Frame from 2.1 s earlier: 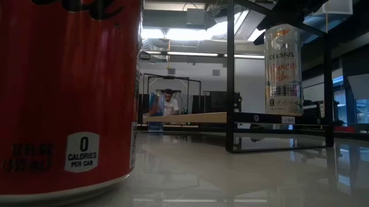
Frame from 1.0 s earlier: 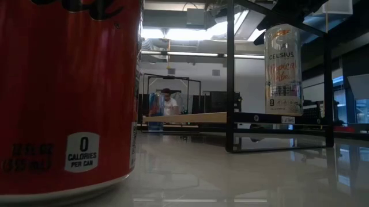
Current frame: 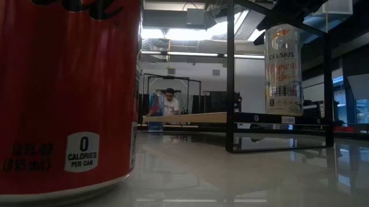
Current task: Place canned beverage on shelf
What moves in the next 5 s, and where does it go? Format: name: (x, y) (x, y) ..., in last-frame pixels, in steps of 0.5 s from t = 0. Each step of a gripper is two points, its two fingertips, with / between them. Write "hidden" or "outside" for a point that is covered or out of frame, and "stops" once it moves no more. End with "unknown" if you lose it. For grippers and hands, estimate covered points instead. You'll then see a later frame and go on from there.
red Coca-Cola can: hidden (159, 37) (171, 53) (183, 74) (188, 87) (191, 93) (191, 93) (192, 93) (192, 94) stops
robot's left gripper: (127, 46)/(126, 41) (144, 28)/(144, 21) (171, 50)/(171, 45) (181, 70)/(181, 69) (188, 80)/(189, 79) (187, 84)/(188, 84) (189, 84)/(189, 83) (189, 83)/(190, 83) (189, 85)/(190, 84) (190, 87)/(191, 86) (192, 86)/(193, 86)

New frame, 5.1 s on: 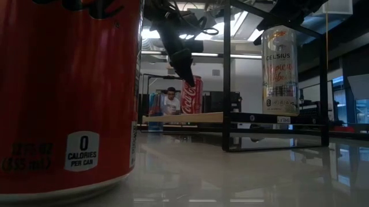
robot's left gripper: (192, 86)/(193, 86) (192, 86)/(194, 85) (192, 86)/(194, 85) (196, 83)/(199, 83) (195, 81)/(198, 84) (200, 78)/(202, 82) (199, 54)/(202, 55) (193, 43)/(196, 33) (193, 51)/(195, 42) (197, 45)/(198, 35) (202, 40)/(204, 27)
robot's right gripper: (256, 31)/(254, 45) (256, 31)/(254, 45) (256, 31)/(254, 45) (256, 31)/(254, 45) (256, 29)/(253, 44) (254, 12)/(251, 31) (256, 9)/(253, 29) outside/(269, 4) outside outside outside

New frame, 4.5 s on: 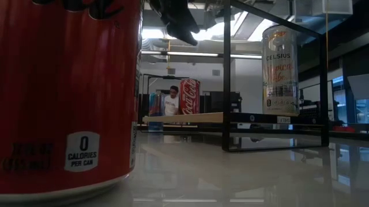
red Coca-Cola can: hidden hidden hidden hidden hidden hidden hidden hidden (357, 73) (316, 79) (275, 79)
robot's left gripper: (197, 45)/(198, 35) (202, 40)/(204, 27) (201, 40)/(204, 27) (201, 40)/(204, 27) (201, 40)/(204, 27) (200, 41)/(204, 29) (185, 24)/(187, 13) (159, 33)/(159, 23) (158, 43)/(158, 35) (160, 41)/(160, 33) (160, 41)/(160, 32)
robot's right gripper: outside outside outside outside outside outside outside outside (364, 56)/(356, 63) (310, 69)/(308, 73) (278, 72)/(277, 76)

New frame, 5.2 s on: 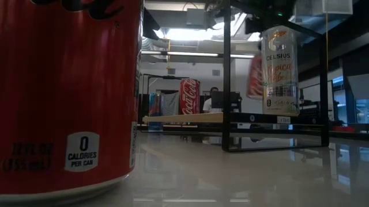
red Coca-Cola can: (261, 77) (219, 73) (211, 83) (208, 87) (209, 87) (209, 88) stops
robot's left gripper: (160, 41)/(160, 32) (160, 41)/(160, 32) (160, 40)/(160, 32) (160, 41)/(160, 32) (160, 41)/(160, 32) (160, 40)/(160, 31) (161, 37)/(160, 26) (184, 39)/(186, 28) (203, 55)/(209, 47) (206, 73)/(214, 67) (208, 87)/(214, 81)
robot's right gripper: (259, 65)/(258, 69) (220, 60)/(218, 67) (211, 73)/(208, 79) (211, 75)/(206, 80) (211, 74)/(206, 80) (211, 74)/(206, 80) (211, 70)/(205, 77) (223, 37)/(216, 49) (240, 21)/(234, 32) (250, 36)/(246, 44) (246, 46)/(243, 53)

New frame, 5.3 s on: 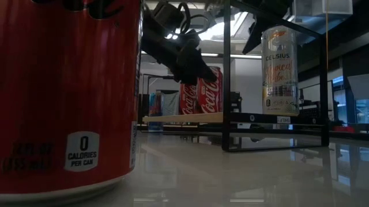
red Coca-Cola can: (210, 90) (210, 90) (195, 66) (182, 78) (172, 88) (173, 87) (169, 84) (166, 91) (164, 93) stops
robot's left gripper: (208, 87)/(215, 81) (209, 85)/(214, 81) (194, 59)/(197, 53) (179, 71)/(180, 67) (174, 83)/(176, 81) (177, 81)/(180, 78) (168, 78)/(174, 75) (164, 86)/(171, 83) (162, 88)/(170, 86) stops

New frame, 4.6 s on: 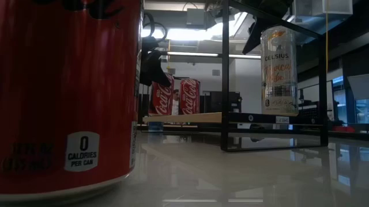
robot's left gripper: (161, 88)/(170, 86) (161, 88)/(170, 86) (160, 89)/(170, 86) (160, 89)/(170, 86) (161, 89)/(171, 85) (160, 90)/(172, 85) (160, 89)/(171, 86) (160, 88)/(171, 86) (157, 87)/(169, 87) (160, 85)/(172, 83) (161, 79)/(173, 76)

